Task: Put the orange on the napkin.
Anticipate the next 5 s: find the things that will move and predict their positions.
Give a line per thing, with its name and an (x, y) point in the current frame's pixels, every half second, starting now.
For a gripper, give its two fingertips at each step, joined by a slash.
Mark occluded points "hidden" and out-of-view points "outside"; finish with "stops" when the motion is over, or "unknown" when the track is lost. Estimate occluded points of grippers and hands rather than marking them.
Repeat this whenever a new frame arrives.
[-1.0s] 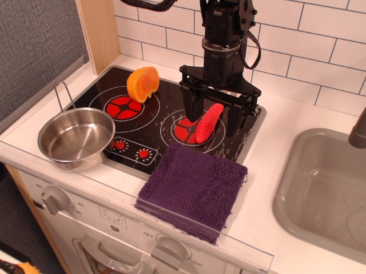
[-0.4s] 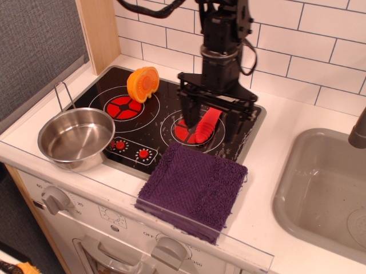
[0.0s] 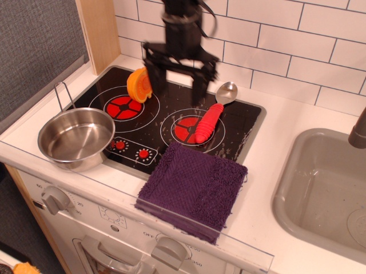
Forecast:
orange toy fruit half: (143, 84) (143, 84) (143, 84) (144, 80) (146, 57) (169, 95) (191, 134) (201, 156) (204, 169) (205, 166) (206, 165)
black robot gripper: (158, 95)/(196, 106) (131, 53)/(166, 61) (128, 75)/(158, 82) (128, 86)/(158, 93) (130, 63)/(156, 70) (154, 102)/(179, 110) (177, 140)/(203, 150) (180, 159)/(211, 175) (178, 174)/(215, 194) (179, 148)/(224, 168) (181, 127)/(229, 147)

